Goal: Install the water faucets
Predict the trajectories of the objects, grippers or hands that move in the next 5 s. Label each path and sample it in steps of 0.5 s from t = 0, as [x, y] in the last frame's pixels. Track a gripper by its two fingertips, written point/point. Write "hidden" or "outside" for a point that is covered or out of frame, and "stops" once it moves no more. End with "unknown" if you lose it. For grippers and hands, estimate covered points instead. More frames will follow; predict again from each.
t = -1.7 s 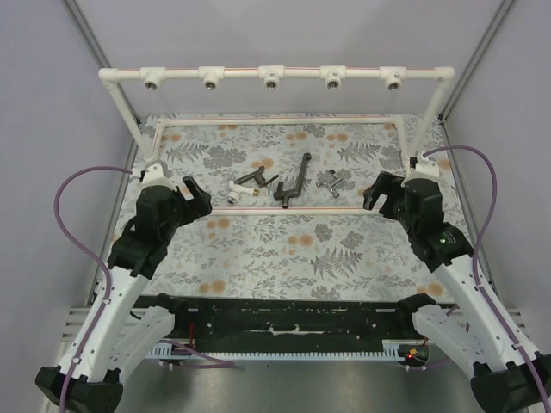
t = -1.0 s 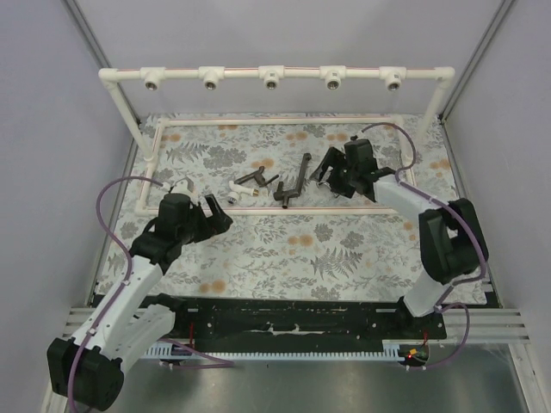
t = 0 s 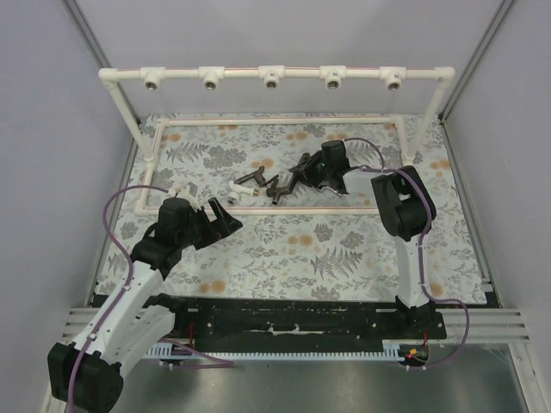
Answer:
dark long-spout faucet: [289, 181] [290, 176] [289, 174] [287, 174] [279, 181] [266, 191] [271, 201] [279, 207] [279, 207] [279, 206] [278, 202]
left gripper: [214, 199]/[240, 226] [211, 184]/[250, 204] [222, 174]/[261, 200] [249, 172]/[270, 194] [261, 183]/[262, 195] [255, 197]/[248, 206] [255, 202]/[253, 211] [261, 203]/[261, 213] [263, 202]/[264, 212] [263, 197]/[264, 208] [257, 186]/[262, 200]
right gripper: [290, 169]/[299, 177] [291, 163]/[299, 172] [289, 160]/[296, 170] [285, 160]/[292, 169] [286, 166]/[291, 175] [298, 174]/[294, 185] [296, 182]/[291, 204] [273, 191]/[273, 219] [257, 199]/[255, 226] [258, 197]/[253, 225] [261, 195]/[252, 221]

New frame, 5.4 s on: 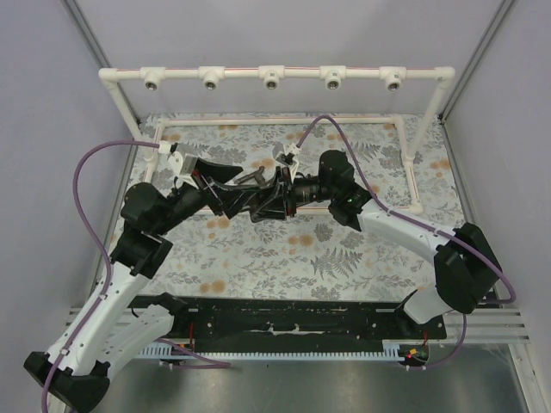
dark long-spout faucet: [278, 200] [282, 199] [283, 197] [283, 196] [283, 196] [283, 196] [284, 197] [286, 198] [284, 194] [288, 195] [316, 194]
left gripper: [243, 169]/[257, 191] [229, 179]/[245, 197] [232, 185]/[244, 200] [243, 189]/[251, 202] [255, 193]/[258, 204] [262, 196]/[261, 202] [263, 195]/[262, 200] [263, 194]/[262, 199] [263, 191]/[262, 196] [259, 184]/[256, 194] [238, 135]/[223, 159]
right gripper: [262, 194]/[255, 217] [267, 192]/[264, 211] [270, 191]/[268, 208] [270, 190]/[268, 207] [270, 189]/[268, 206] [270, 190]/[268, 206] [269, 188]/[266, 206] [268, 185]/[263, 204] [268, 182]/[262, 203] [271, 185]/[265, 202] [299, 185]/[295, 200]

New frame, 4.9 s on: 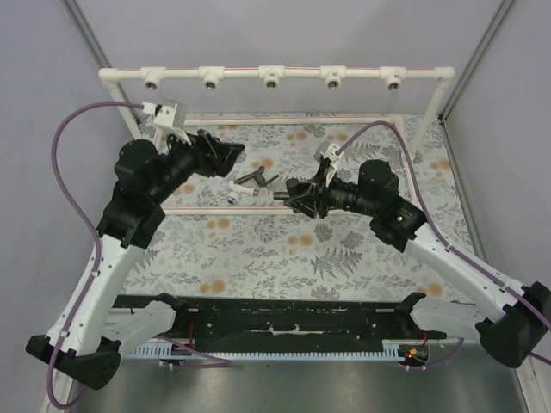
dark long-spout faucet: [309, 195] [361, 185] [372, 180] [382, 174] [392, 169] [400, 169] [404, 172] [407, 168] [416, 159] [422, 151] [423, 148]
white pipe frame with sockets: [276, 140] [276, 140] [275, 146] [273, 153] [271, 160] [269, 174] stops
left gripper: [244, 146]/[229, 174] [205, 63]/[189, 67] [210, 67]/[197, 76] [216, 76]/[206, 90] [222, 84]/[215, 105] [222, 102]/[209, 119] [231, 91]/[230, 116] [249, 82]/[268, 123] [252, 91]/[263, 122] [254, 100]/[258, 120] [254, 100]/[258, 120]
right gripper: [292, 188]/[287, 203] [341, 168]/[348, 180] [352, 161]/[360, 170] [363, 154]/[372, 160] [374, 148]/[384, 150] [381, 146]/[392, 147] [385, 147]/[396, 148] [388, 144]/[400, 144] [398, 136]/[412, 135] [405, 131]/[420, 127] [407, 126]/[422, 123]

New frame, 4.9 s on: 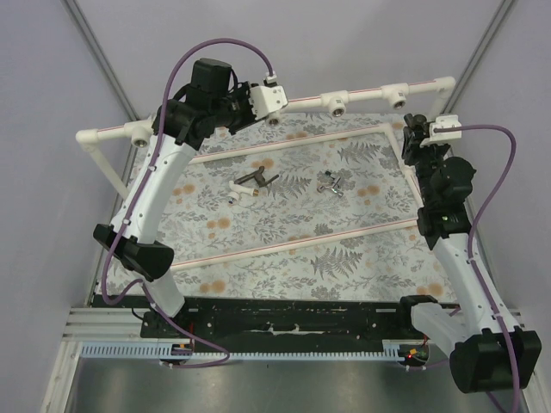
dark long-spout faucet: [424, 149] [423, 143] [417, 138] [412, 139] [420, 141] [420, 139] [421, 137] stops
right gripper: [407, 127]/[422, 124] [406, 122]/[421, 120] [399, 120]/[414, 116] [388, 122]/[405, 116] [392, 128]/[405, 118] [393, 127]/[406, 114] [393, 126]/[407, 110] stops

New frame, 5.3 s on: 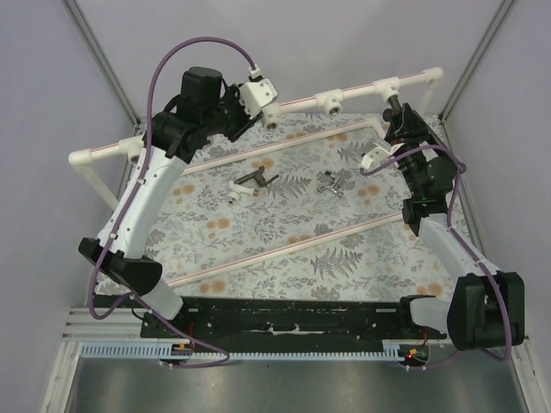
dark long-spout faucet: [421, 132] [419, 129] [413, 126] [402, 122] [403, 121] [402, 121] [399, 120] [396, 120] stops
right gripper: [391, 121]/[406, 104] [389, 117]/[403, 99] [387, 112]/[401, 97] [383, 102]/[398, 96] [382, 100]/[398, 95] [381, 99]/[397, 94] [383, 100]/[396, 92] [389, 103]/[393, 90] stops

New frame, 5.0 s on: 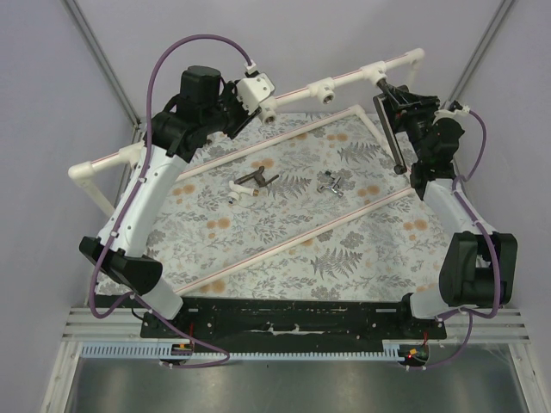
dark long-spout faucet: [392, 121] [392, 122] [392, 122] [392, 122] [392, 122] [392, 122] [392, 122] [392, 122] [400, 116] [408, 111] [412, 110]
right gripper: [392, 106]/[394, 92] [392, 107]/[395, 93] [395, 115]/[399, 90] [402, 141]/[400, 115] [392, 156]/[390, 131] [353, 129]/[371, 118] [364, 103]/[384, 92] [371, 93]/[393, 88] [379, 94]/[398, 91] [388, 92]/[402, 94] [392, 87]/[402, 95]

